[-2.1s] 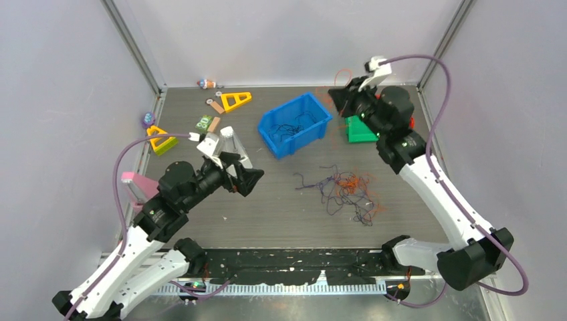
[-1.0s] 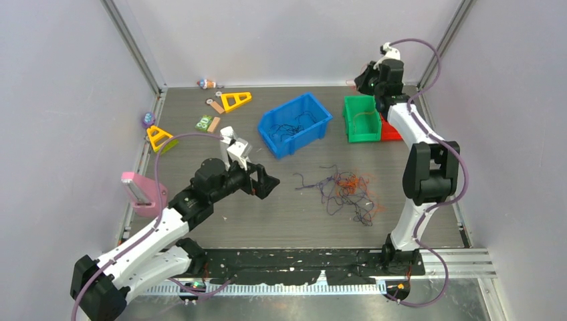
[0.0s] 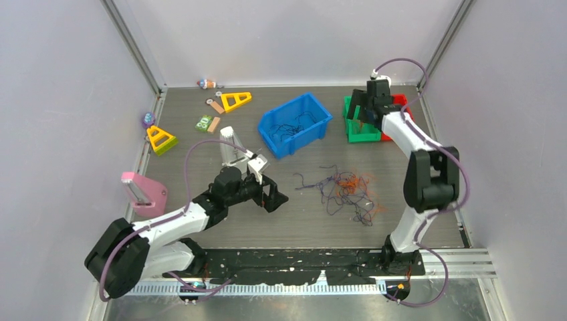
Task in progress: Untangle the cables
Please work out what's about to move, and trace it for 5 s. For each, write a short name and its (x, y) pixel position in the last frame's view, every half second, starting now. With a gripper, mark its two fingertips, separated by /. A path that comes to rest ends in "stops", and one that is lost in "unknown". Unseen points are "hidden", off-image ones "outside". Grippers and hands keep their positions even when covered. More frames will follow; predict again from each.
orange cable: (353, 184) (353, 184) hidden hidden hidden (348, 187) (347, 185) (355, 175) (371, 169) (379, 169) (381, 156)
orange cable: (361, 193) (361, 193) (360, 195) (359, 197) (358, 199) (358, 198) (357, 196) (360, 188) (366, 181) stops
purple cable: (335, 189) (335, 189) (329, 191) (323, 192) (321, 192) (324, 190) (325, 190) (325, 189) (327, 186) (322, 185) (320, 185)
purple cable: (338, 192) (338, 192) (332, 195) (326, 197) (323, 198) (325, 197) (326, 197) (326, 196) (326, 192) (322, 192) (320, 191)
black cable: (355, 203) (355, 203) (346, 204) (336, 206) (330, 206) (330, 205) (330, 205) (329, 205) (328, 203) (325, 201) (323, 201)
robot's left gripper: (273, 182)/(288, 197) (272, 181)/(288, 196) (270, 178)/(286, 193) (269, 178)/(285, 193) (279, 182)/(295, 198) (297, 187)/(310, 200) (305, 195)/(310, 199) (305, 196)/(306, 196) (287, 185)/(287, 186) (282, 180)/(282, 181) (277, 176)/(277, 177)
robot's right gripper: (351, 115)/(375, 119) (349, 166)/(374, 170) (332, 196)/(352, 197) (310, 191)/(323, 190) (326, 187)/(348, 186) (353, 174)/(372, 179) (353, 184)/(355, 184) (364, 169)/(365, 169) (391, 162)/(393, 163) (398, 161)/(399, 162) (397, 140)/(398, 141)

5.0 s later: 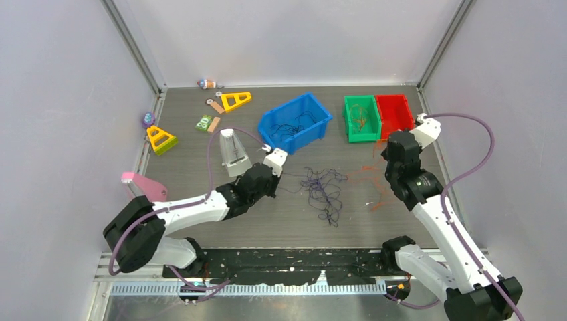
orange cable: (379, 159) (394, 130) (380, 117) (359, 113) stops
orange cable: (367, 184) (347, 187) (342, 188) (342, 188) (342, 188) (342, 188) (347, 187) (361, 184) (366, 182) (364, 180) (362, 178)
purple cable: (322, 185) (297, 180) (290, 179) (290, 179) (290, 179) (290, 179) (292, 180) (297, 183) (299, 186) (297, 188) (296, 190)
purple cable: (322, 192) (297, 185) (290, 184) (290, 184) (290, 184) (290, 184) (289, 185) (286, 187) (285, 190) (285, 193) (285, 196)
black cable: (325, 201) (302, 194) (295, 192) (295, 192) (295, 192) (295, 192) (293, 192) (287, 192) (284, 194) (283, 196) (282, 199)
robot's left gripper: (278, 177)/(278, 178) (247, 167)/(248, 168) (256, 169)/(257, 170) (259, 170)/(259, 170) (259, 170)/(260, 170) (260, 171)/(260, 171) (260, 171)/(261, 171) (235, 167)/(236, 167) (217, 171)/(218, 171) (257, 171)/(278, 181) (305, 167)/(319, 184)
robot's right gripper: (396, 143)/(398, 144) (425, 122)/(426, 123) (378, 107)/(380, 107) (360, 94)/(379, 107) (354, 136)/(378, 145) (355, 181)/(379, 190) (353, 195)/(361, 199) (397, 178)/(397, 179) (422, 179)/(423, 180) (381, 169)/(382, 170) (379, 160)/(380, 160)

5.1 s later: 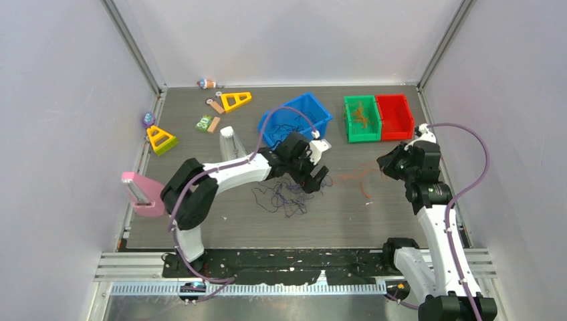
orange cable: (361, 177) (374, 177) (388, 178) (391, 182) (362, 116) (362, 115) (359, 114) (359, 117) stops
purple cable: (296, 191) (283, 189) (269, 187) (268, 186) (269, 187) (270, 187) (270, 187) (271, 188) (273, 188) (280, 191) (295, 195)
purple cable: (285, 196) (276, 196) (265, 195) (262, 194) (263, 194) (263, 194) (263, 194) (264, 195) (264, 195) (268, 197) (276, 200)
black cable: (282, 200) (273, 200) (264, 201) (260, 200) (260, 200) (260, 200) (260, 200) (260, 200) (261, 201) (264, 202) (271, 203)
robot's left gripper: (306, 172)/(319, 188) (309, 186)/(310, 187) (260, 175)/(261, 175) (263, 176)/(264, 176) (267, 176)/(268, 176) (269, 176)/(269, 176) (270, 177)/(271, 177) (272, 177)/(273, 177) (273, 177)/(274, 178) (282, 182)/(283, 183) (306, 169)/(312, 175)
robot's right gripper: (379, 160)/(380, 160) (382, 158)/(383, 158) (418, 163)/(418, 164) (394, 158)/(395, 159) (391, 94)/(392, 95) (381, 77)/(381, 78) (373, 82)/(373, 82) (361, 105)/(362, 105) (351, 112)/(369, 119) (344, 130)/(368, 135) (326, 171)/(343, 168)

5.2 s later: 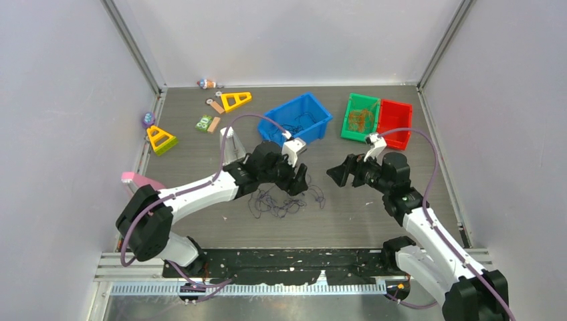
purple cable: (301, 197) (300, 196) (299, 194) (310, 189) (348, 164) (386, 139) (395, 121) (393, 118) (389, 130) stops
purple cable: (279, 201) (279, 201) (277, 202) (276, 201) (271, 197) (267, 193) (269, 193) (270, 193) stops
robot's left gripper: (295, 176)/(307, 187) (278, 183)/(292, 193) (272, 189)/(282, 196) (271, 189)/(271, 189) (250, 180)/(251, 180) (255, 180)/(255, 180) (260, 179)/(260, 179) (262, 179)/(263, 179) (264, 179)/(264, 179) stops
robot's right gripper: (328, 171)/(345, 167) (318, 188)/(335, 184) (316, 203)/(327, 200) (334, 198)/(335, 198) (398, 174)/(399, 174) (414, 146)/(415, 147) (415, 110)/(416, 111) (410, 114)/(411, 115) (395, 118)/(412, 135) (388, 130)/(409, 147) (389, 135)/(405, 152)

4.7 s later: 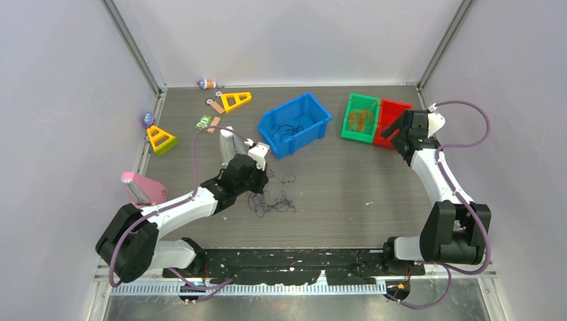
purple cable: (273, 194) (274, 194) (274, 194) (274, 194) (274, 194) (274, 194) (274, 194) (274, 194) (278, 198) (282, 202) (278, 196)
robot's left gripper: (267, 179)/(268, 179) (268, 179)/(269, 179) (269, 179)/(269, 180) (269, 179)/(269, 180) (269, 179)/(269, 180) (268, 179)/(269, 180) (269, 180)/(269, 180) (269, 181)/(270, 181) (273, 181)/(273, 181) (278, 181)/(286, 187) (259, 172)/(280, 185)
robot's right gripper: (389, 136)/(408, 152) (387, 131)/(401, 148) (388, 129)/(400, 146) (387, 136)/(396, 151) (394, 140)/(394, 142) (399, 112)/(400, 113) (391, 129)/(392, 130) (393, 112)/(404, 131) (375, 128)/(392, 145) (328, 182)/(347, 184) (309, 189)/(327, 185)

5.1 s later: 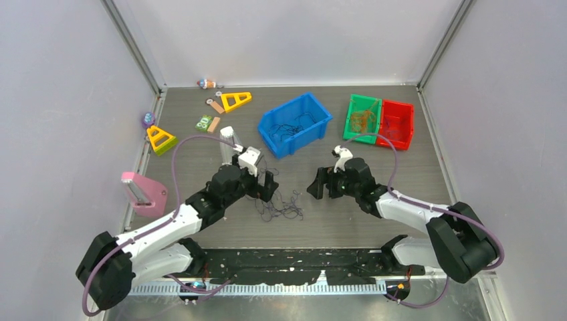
purple cable: (278, 195) (278, 193) (284, 193) (293, 188) (298, 187) (295, 187) (290, 187) (294, 182) (322, 174) (365, 168) (383, 162)
black cable: (280, 207) (281, 207) (285, 208) (286, 208) (288, 207) (289, 209) (290, 210) (289, 209) (283, 204) (274, 197) (269, 194)
robot's left gripper: (256, 171)/(278, 183) (243, 181)/(264, 188) (251, 189)/(270, 196) (251, 187)/(269, 193) (252, 187)/(270, 194) (255, 185)/(272, 193) (260, 192)/(276, 201) (264, 194)/(279, 202) (276, 199)/(277, 199) (252, 187)/(253, 187) (257, 188)/(258, 188)
robot's right gripper: (308, 189)/(325, 186) (285, 192)/(300, 185) (294, 191)/(294, 190) (333, 175)/(334, 175) (355, 171)/(356, 171) (312, 187)/(329, 183) (301, 186)/(320, 186) (315, 170)/(316, 170) (350, 145)/(351, 145) (414, 119)/(415, 120) (417, 97)/(418, 97)

